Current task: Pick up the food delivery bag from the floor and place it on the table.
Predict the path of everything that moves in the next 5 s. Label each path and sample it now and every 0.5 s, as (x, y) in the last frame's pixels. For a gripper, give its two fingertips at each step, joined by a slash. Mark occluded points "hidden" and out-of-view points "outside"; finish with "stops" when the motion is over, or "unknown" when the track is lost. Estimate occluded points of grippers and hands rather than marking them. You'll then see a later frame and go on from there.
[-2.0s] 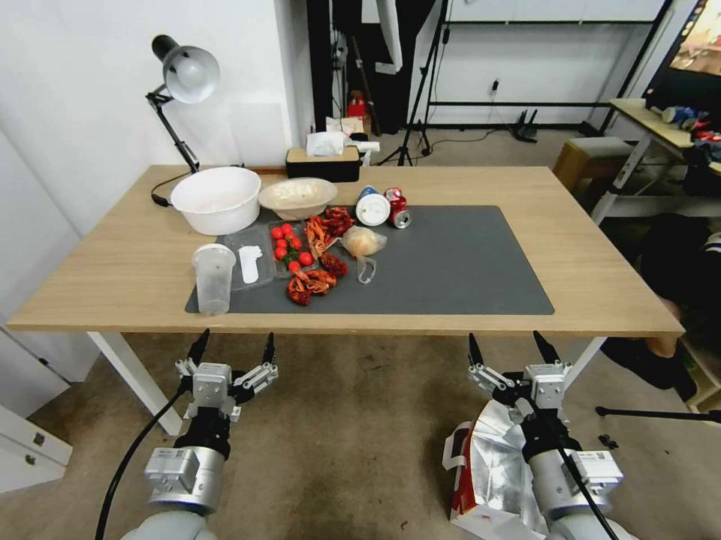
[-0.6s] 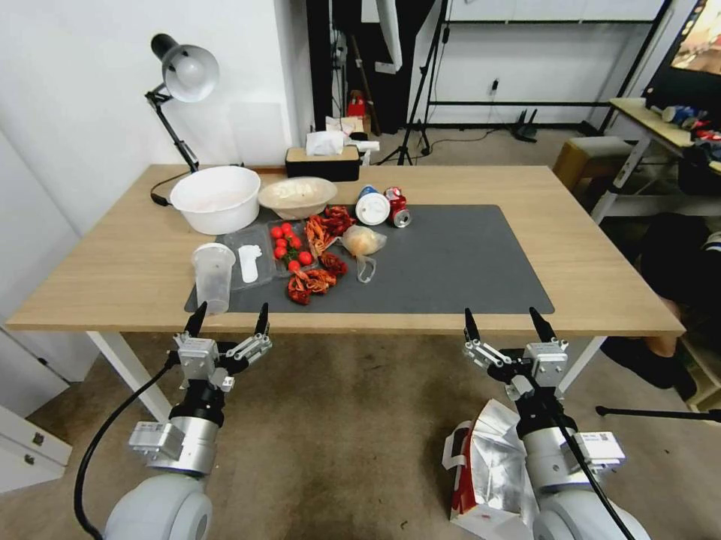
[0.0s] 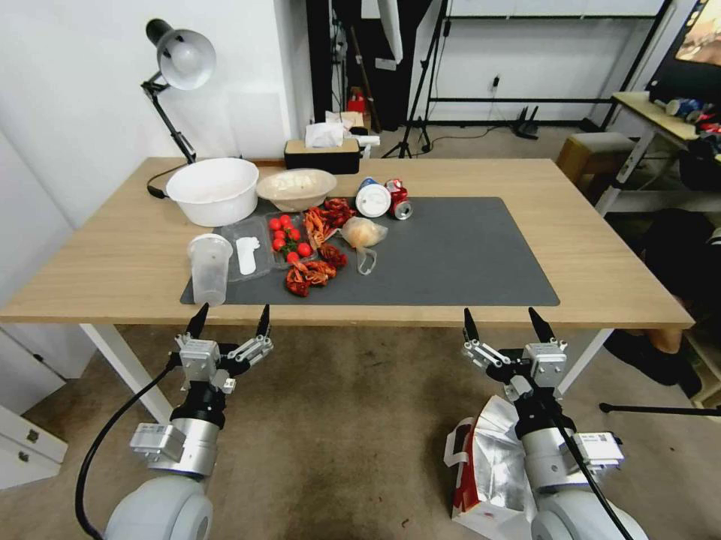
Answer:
red and white delivery bag: (506, 476) (508, 473) (511, 470) (513, 467) (516, 465) (520, 463) (524, 462) (528, 460) (533, 458) (537, 456) (541, 453)

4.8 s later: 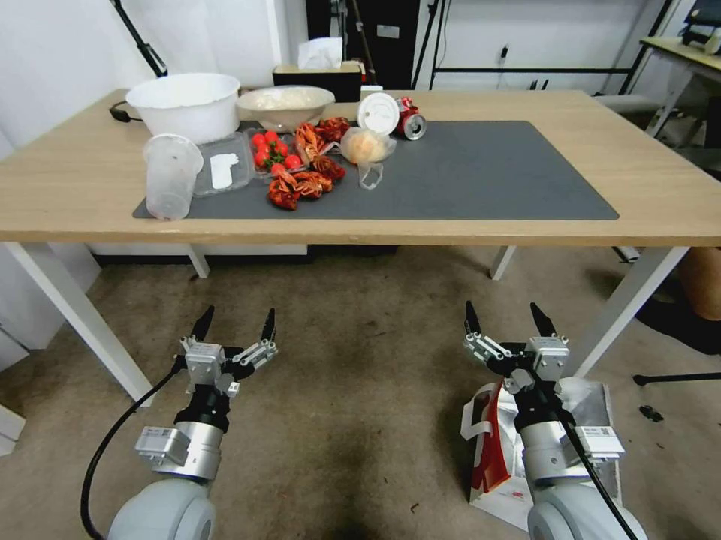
red and white delivery bag: (540, 455) (543, 451) (547, 448) (552, 445) (557, 441) (563, 436) (570, 432) stops
robot's right gripper: (532, 305)/(470, 303) (531, 307)/(469, 305) (531, 306)/(469, 304) (530, 307)/(469, 305) (529, 308)/(468, 306) (529, 307)/(468, 305) (529, 308)/(468, 306) (532, 306)/(471, 304) (576, 303)/(511, 303) (646, 324)/(578, 318) (689, 330)/(617, 321)

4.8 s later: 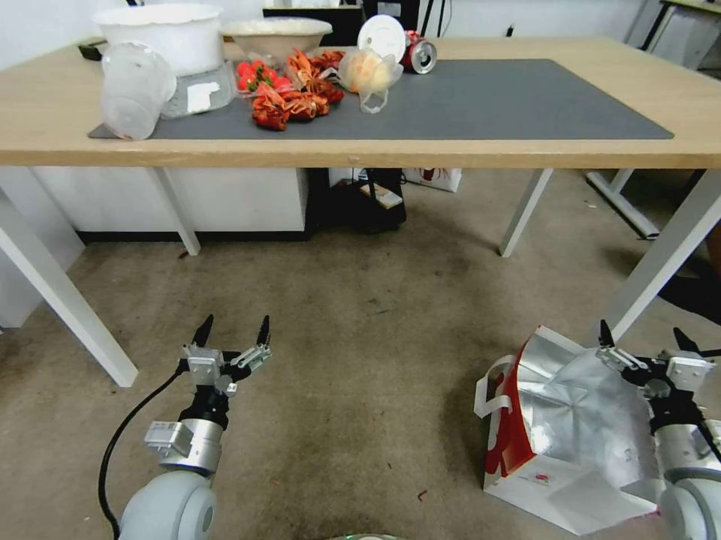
red and white delivery bag: (570, 432) (570, 432) (570, 432) (570, 432) (572, 433) (572, 431) (566, 419) (542, 399) (525, 394) (519, 401) (512, 408)
robot's left gripper: (215, 316)/(268, 316) (213, 317)/(266, 318) (209, 317)/(262, 316) (204, 317)/(258, 315) (204, 316)/(258, 314) (204, 316)/(258, 314) (205, 320)/(259, 317) (204, 320)/(258, 318) (201, 317)/(256, 314) (207, 310)/(263, 312) (199, 308)/(256, 308)
robot's right gripper: (676, 330)/(606, 322) (705, 339)/(631, 329) (716, 354)/(644, 344) (673, 364)/(613, 355) (646, 376)/(612, 370) (629, 373)/(626, 373) (622, 359)/(622, 359) (584, 318)/(584, 318) (543, 273)/(543, 273) (521, 263)/(521, 264) (516, 282)/(516, 282)

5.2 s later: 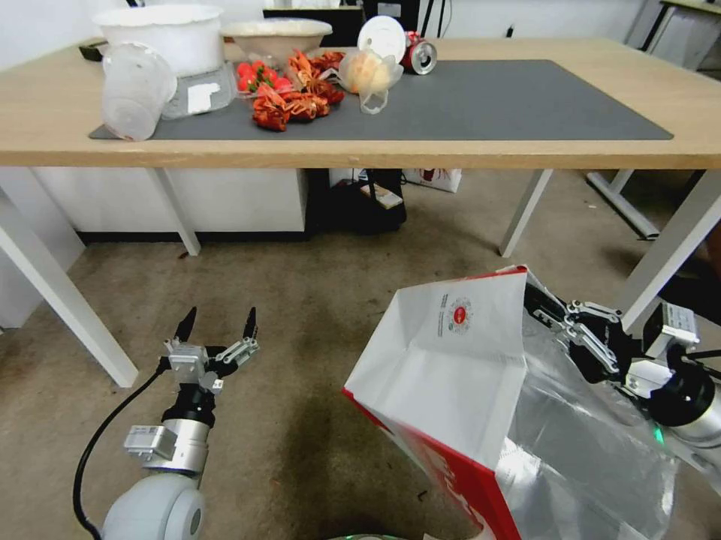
red and white delivery bag: (509, 411) (510, 422) (513, 424) (513, 427) (516, 428) (518, 428) (515, 429) stops
robot's right gripper: (516, 289)/(516, 289) (519, 300)/(519, 300) (520, 301)/(520, 301) (522, 306)/(522, 306) (526, 306)/(526, 306) stops

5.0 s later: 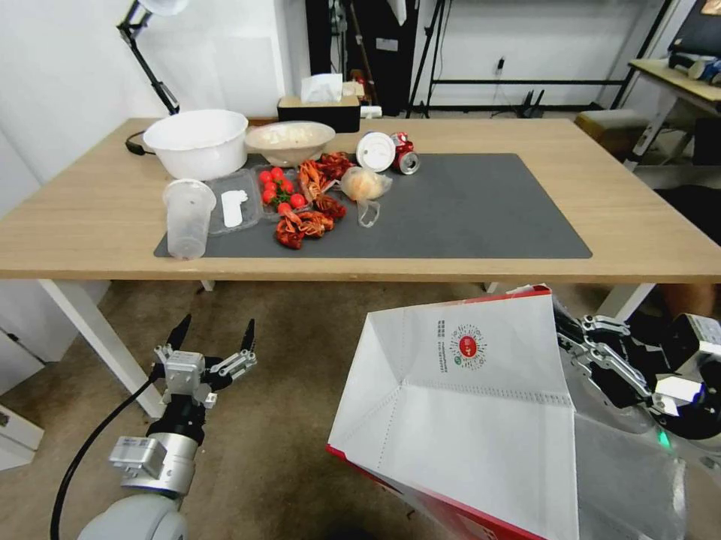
red and white delivery bag: (515, 433) (511, 433) (511, 434) (509, 434) (507, 434) (505, 434) (502, 427) (488, 383) (480, 298) (509, 238) (532, 216)
robot's right gripper: (529, 309)/(529, 309) (527, 311)/(527, 311) (527, 313)/(527, 313) (525, 313)/(525, 313) (519, 312)/(519, 313) (519, 313)/(519, 313) (520, 311)/(520, 311) (538, 235)/(538, 235) (567, 120)/(567, 120) (621, 63)/(621, 62) (630, 64)/(630, 64)

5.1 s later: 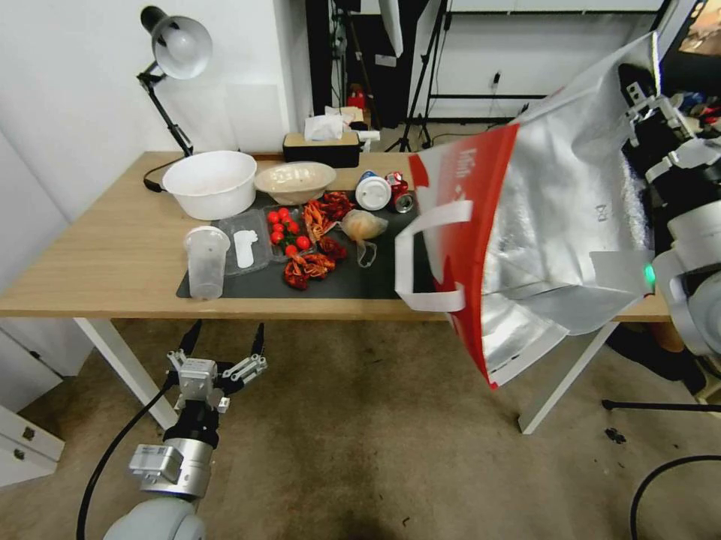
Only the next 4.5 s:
red and white delivery bag: (535, 214) (537, 190) (534, 185) (519, 191) stops
robot's right gripper: (631, 69)/(631, 69) (631, 96)/(631, 96) (624, 98)/(624, 98) (610, 104)/(590, 95) (621, 111)/(573, 102) (586, 101)/(527, 107) (566, 207)/(502, 214) (573, 277)/(511, 278) (553, 336)/(499, 335) (549, 342)/(497, 342)

